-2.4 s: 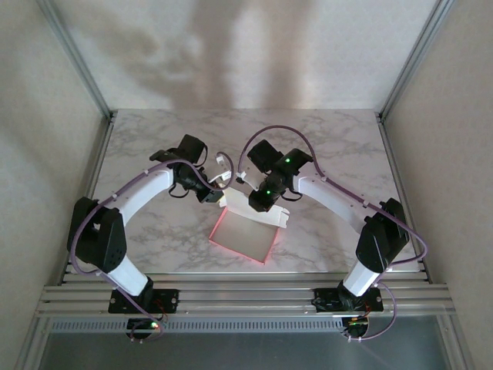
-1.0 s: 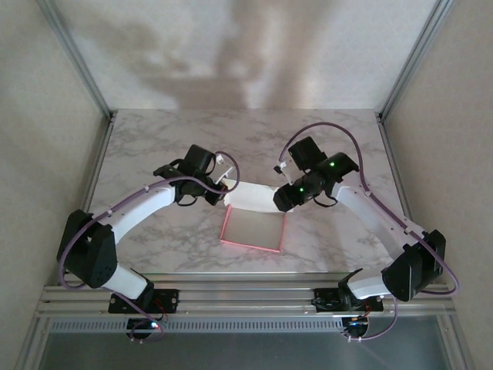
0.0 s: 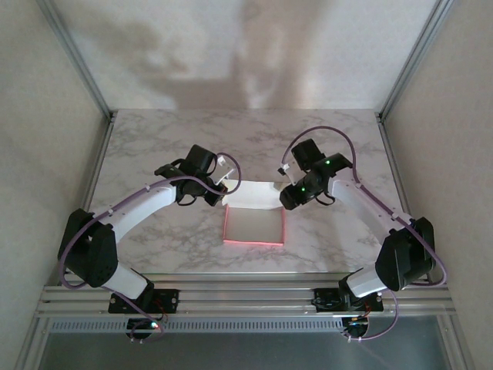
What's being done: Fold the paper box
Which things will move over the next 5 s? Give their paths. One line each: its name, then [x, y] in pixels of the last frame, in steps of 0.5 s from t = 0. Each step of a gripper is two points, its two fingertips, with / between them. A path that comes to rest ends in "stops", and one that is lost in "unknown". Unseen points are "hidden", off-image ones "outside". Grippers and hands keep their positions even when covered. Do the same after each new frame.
pink paper box: [255, 213] [255, 213] [255, 213] [253, 213] [256, 211] [258, 209] [260, 207] [262, 205] [263, 209] [263, 214] [261, 215]
robot's left gripper: [224, 192]/[224, 192] [224, 191]/[224, 191] [225, 190]/[225, 190] [225, 190]/[225, 190] [226, 189]/[226, 189] [233, 188]/[233, 188] [236, 184]/[236, 184] [233, 184]/[233, 184] [235, 191]/[235, 191] [233, 198]/[233, 198] [230, 201]/[230, 201]
robot's right gripper: [287, 203]/[298, 196] [284, 196]/[297, 189] [285, 200]/[293, 195] [289, 205]/[295, 202] [290, 203]/[290, 203] [292, 198]/[292, 198] [292, 190]/[292, 190] [290, 190]/[290, 190] [291, 196]/[291, 196] [291, 204]/[291, 204] [289, 205]/[291, 204]

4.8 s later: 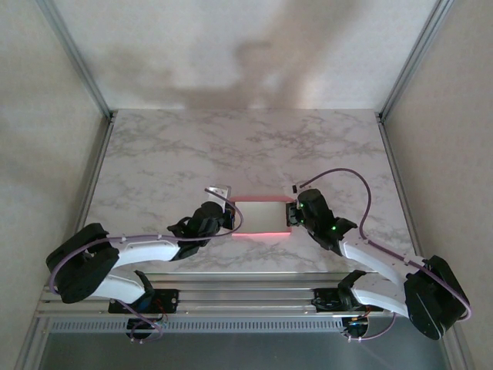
robot's left gripper: [231, 200]/[231, 200] [229, 201]/[229, 201] [227, 200]/[227, 200] [226, 199]/[226, 199] [226, 199]/[226, 199] [226, 199]/[226, 199] [225, 199]/[226, 200] [214, 196]/[239, 205] [214, 199]/[236, 213] [217, 202]/[234, 206] [229, 208]/[244, 210]
robot's right gripper: [290, 205]/[291, 205] [288, 204]/[291, 204] [284, 208]/[288, 207] [276, 218]/[293, 216] [271, 215]/[293, 211] [269, 198]/[291, 194] [252, 196]/[271, 195] [250, 203]/[270, 204] [249, 207]/[269, 208] [253, 215]/[270, 217] [255, 218]/[270, 219]

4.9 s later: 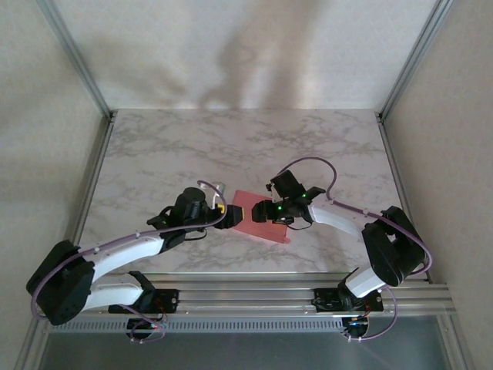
robot's left gripper: [228, 208]/[242, 210] [230, 210]/[245, 211] [232, 212]/[244, 212] [226, 210]/[240, 210] [232, 218]/[240, 217] [228, 213]/[235, 213] [240, 210]/[246, 210] [238, 217]/[245, 217] [237, 216]/[243, 216] [223, 206]/[236, 204] [211, 207]/[231, 204]
robot's right gripper: [255, 218]/[270, 219] [255, 218]/[270, 219] [255, 218]/[271, 219] [255, 218]/[271, 219] [256, 218]/[271, 220] [257, 219]/[272, 220] [256, 215]/[271, 216] [261, 226]/[276, 227] [261, 225]/[276, 226] [255, 207]/[270, 207] [268, 220]/[292, 223]

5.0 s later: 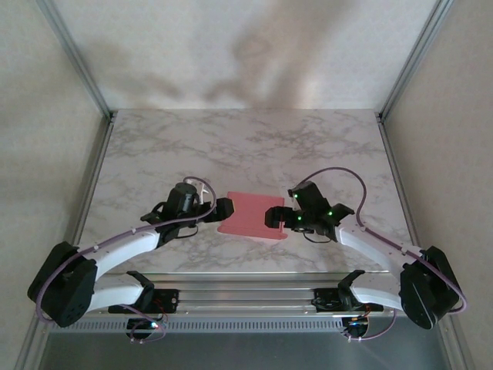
pink paper box: [253, 215] [254, 215] [254, 215] [256, 212] [259, 208] [261, 203] [262, 204] [261, 207] [258, 211] [256, 215] [254, 217]
robot's left gripper: [211, 207]/[231, 204] [217, 218]/[237, 217] [224, 213]/[243, 214] [226, 211]/[245, 212] [228, 209]/[244, 209] [230, 200]/[245, 199] [230, 198]/[246, 195] [229, 197]/[245, 193] [226, 195]/[243, 190] [227, 191]/[243, 185] [224, 192]/[241, 184]
robot's right gripper: [268, 220]/[292, 223] [266, 222]/[288, 228] [264, 219]/[284, 225] [264, 218]/[284, 224] [267, 216]/[287, 222] [273, 203]/[293, 210] [272, 203]/[292, 211] [272, 199]/[291, 209] [271, 193]/[290, 203] [269, 192]/[287, 203] [268, 190]/[286, 200]

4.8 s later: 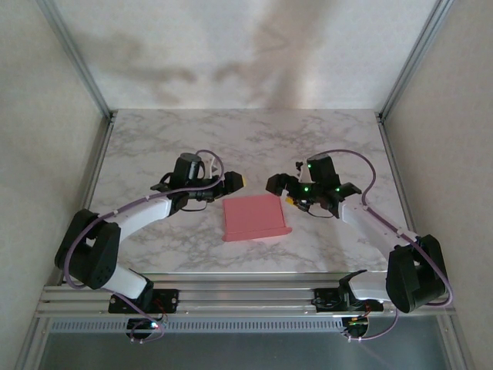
pink paper box: [254, 217] [254, 217] [254, 217] [254, 217] [254, 217] [255, 214] [256, 210] [257, 207] [256, 206] [256, 205] [256, 201]
robot's left gripper: [228, 191]/[244, 183] [215, 207]/[233, 200] [220, 220]/[239, 211] [222, 221]/[240, 212] [223, 222]/[242, 213] [224, 206]/[241, 196] [225, 198]/[241, 188] [226, 197]/[241, 188] [226, 200]/[242, 190] [226, 200]/[241, 188] [226, 193]/[241, 180]
robot's right gripper: [267, 188]/[285, 199] [269, 207]/[289, 215] [265, 210]/[283, 216] [264, 209]/[282, 215] [264, 209]/[282, 215] [267, 201]/[285, 206] [269, 198]/[288, 206] [269, 201]/[288, 210] [269, 199]/[287, 210] [267, 196]/[286, 209] [269, 190]/[287, 204]

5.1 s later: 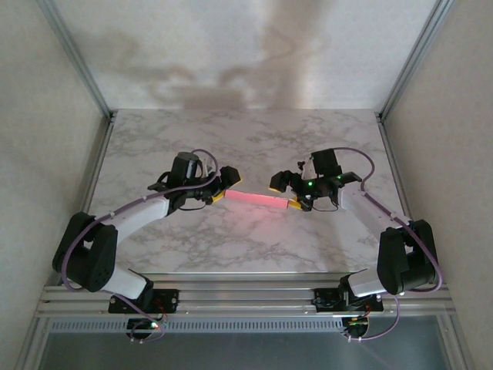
pink paper box: [256, 200] [255, 199] [257, 196] [257, 193] [258, 190] [254, 206] [253, 214] [253, 214] [253, 214] [253, 211] [257, 199]
robot's left gripper: [226, 192]/[241, 179] [225, 193]/[240, 179] [226, 186]/[241, 173] [226, 186]/[241, 172] [228, 182]/[242, 168] [227, 180]/[242, 166] [218, 197]/[235, 187] [220, 207]/[238, 200] [223, 210]/[240, 203] [225, 210]/[242, 203] [227, 205]/[243, 198]
robot's right gripper: [270, 188]/[287, 202] [270, 185]/[286, 200] [271, 184]/[287, 200] [272, 180]/[287, 196] [274, 177]/[289, 193] [274, 177]/[289, 192] [272, 201]/[290, 214] [269, 211]/[287, 222] [265, 210]/[283, 221] stops

